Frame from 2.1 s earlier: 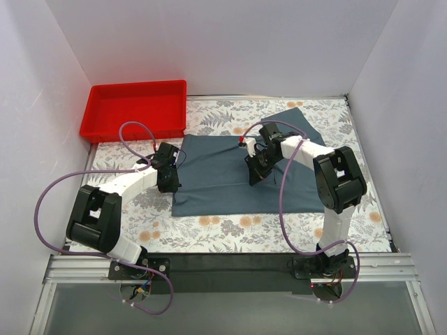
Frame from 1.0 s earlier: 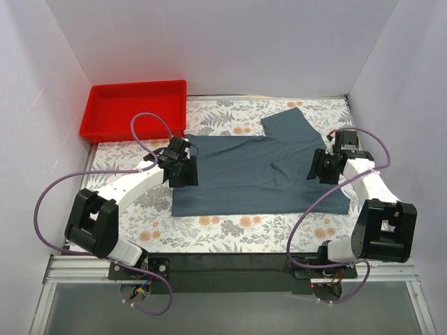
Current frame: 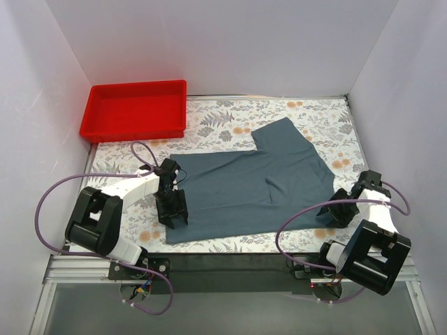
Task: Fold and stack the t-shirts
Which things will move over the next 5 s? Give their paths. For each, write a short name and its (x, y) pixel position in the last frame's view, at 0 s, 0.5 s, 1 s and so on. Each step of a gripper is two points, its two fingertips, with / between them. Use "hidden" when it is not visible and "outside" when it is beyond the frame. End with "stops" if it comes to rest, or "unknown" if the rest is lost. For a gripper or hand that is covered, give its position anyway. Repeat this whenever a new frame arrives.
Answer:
robot's left gripper: (179, 228)/(186, 219) (168, 164)/(176, 153) (171, 158)/(177, 150) (171, 158)/(177, 152) (174, 156)/(177, 154) (176, 155)/(176, 155) (175, 155)/(175, 155) (171, 155)/(171, 155) (170, 155)/(170, 155) (169, 146)/(170, 146) (168, 150)/(168, 150)
robot's right gripper: (319, 215)/(327, 222) (331, 155)/(340, 160) (323, 142)/(335, 145) (311, 139)/(323, 139) (307, 143)/(317, 142) (307, 145)/(314, 144) (310, 144)/(310, 144) (313, 140)/(313, 140) (312, 142)/(312, 142) (313, 137)/(313, 137) (316, 133)/(316, 133)

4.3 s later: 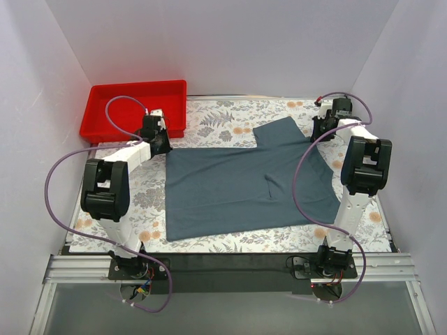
blue-gray t-shirt: (255, 184) (255, 187) (256, 189) (257, 192) (258, 195) stops
robot's left gripper: (170, 148)/(170, 148) (169, 151)/(169, 151) (167, 155)/(167, 155) (166, 166)/(166, 166) (169, 183)/(169, 183) (170, 187)/(170, 187) (167, 190)/(170, 185) (163, 188)/(171, 173) stops
robot's right gripper: (312, 139)/(312, 139) (315, 133)/(315, 133) (318, 140)/(318, 140) (323, 149)/(323, 149) (323, 161)/(323, 161) (323, 169)/(323, 169) (320, 166)/(328, 168) (308, 132)/(317, 133) (300, 140)/(307, 140) (299, 141)/(304, 141) (301, 143)/(301, 143)

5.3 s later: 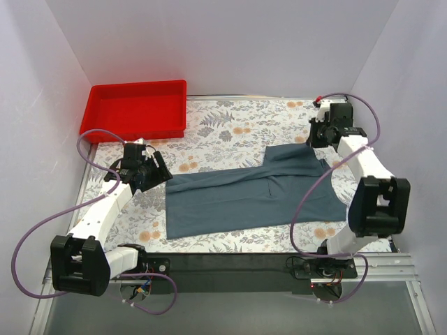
robot's left gripper: (163, 185)/(170, 172) (164, 185)/(170, 172) (166, 186)/(172, 173) (169, 188)/(175, 175) (184, 176)/(191, 167) (187, 188)/(194, 181) (183, 202)/(189, 196) (185, 190)/(191, 181) (186, 187)/(193, 179) stops
robot's right gripper: (308, 142)/(308, 142) (306, 175)/(306, 175) (306, 194)/(306, 194) (306, 204)/(314, 206) (275, 170)/(281, 170) (243, 178)/(248, 177) (246, 191)/(250, 190) (265, 171)/(272, 168) (282, 178)/(290, 176) (280, 183)/(283, 182) (272, 192)/(272, 192)

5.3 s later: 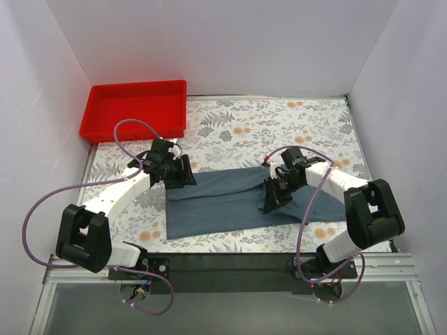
blue-gray t-shirt: (255, 199) (255, 199) (255, 199) (255, 195) (256, 192) stops
robot's left gripper: (189, 188)/(196, 179) (190, 189)/(198, 179) (185, 184)/(191, 178) (179, 184)/(184, 177) (177, 183)/(182, 176) (178, 181)/(187, 169) (179, 175)/(190, 162) (179, 178)/(190, 165) stops
robot's right gripper: (264, 211)/(265, 211) (282, 184)/(291, 185) (325, 165)/(333, 169) (322, 163)/(323, 163) (325, 155)/(325, 155) (326, 148)/(331, 150) (313, 191)/(319, 195) (303, 211)/(308, 216) (303, 210)/(307, 215) (307, 212)/(307, 213) (311, 192)/(311, 192)

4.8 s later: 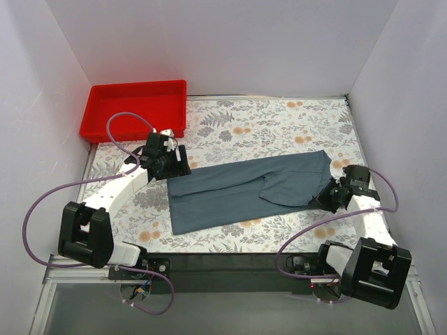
blue-gray t-shirt: (256, 190) (256, 190) (256, 190) (256, 190) (256, 190) (256, 185) (256, 181) (259, 174) stops
robot's left gripper: (179, 180)/(190, 167) (179, 180)/(190, 168) (178, 183)/(189, 171) (178, 186)/(189, 174) (182, 187)/(193, 175) (187, 182)/(196, 172) (187, 187)/(196, 177) (206, 197)/(212, 185) (204, 209)/(212, 195) (186, 206)/(196, 192) (186, 205)/(196, 193)
robot's right gripper: (310, 202)/(310, 202) (305, 181)/(305, 181) (304, 171)/(304, 171) (307, 166)/(307, 166) (306, 155)/(309, 158) (313, 174)/(318, 178) (312, 178)/(318, 184) (311, 128)/(317, 132) (313, 130)/(320, 133) (250, 193)/(258, 189) (245, 211)/(253, 207)

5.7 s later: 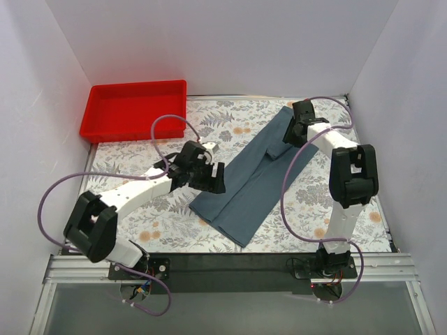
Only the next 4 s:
blue-gray t-shirt: (259, 177) (258, 177) (256, 175) (255, 170) (253, 166) stops
robot's left gripper: (212, 193)/(226, 185) (227, 199)/(241, 194) (234, 202)/(243, 191) (240, 196)/(248, 182) (224, 188)/(238, 169) (212, 216)/(228, 201) (214, 225)/(228, 214) (221, 225)/(231, 218) (222, 227)/(231, 221)
robot's right gripper: (287, 141)/(293, 144) (284, 140)/(291, 143) (262, 126)/(267, 128) (248, 119)/(254, 120) (268, 114)/(286, 116) (279, 191)/(296, 194) (281, 223)/(291, 225) (283, 225)/(289, 226) (282, 226)/(286, 227)

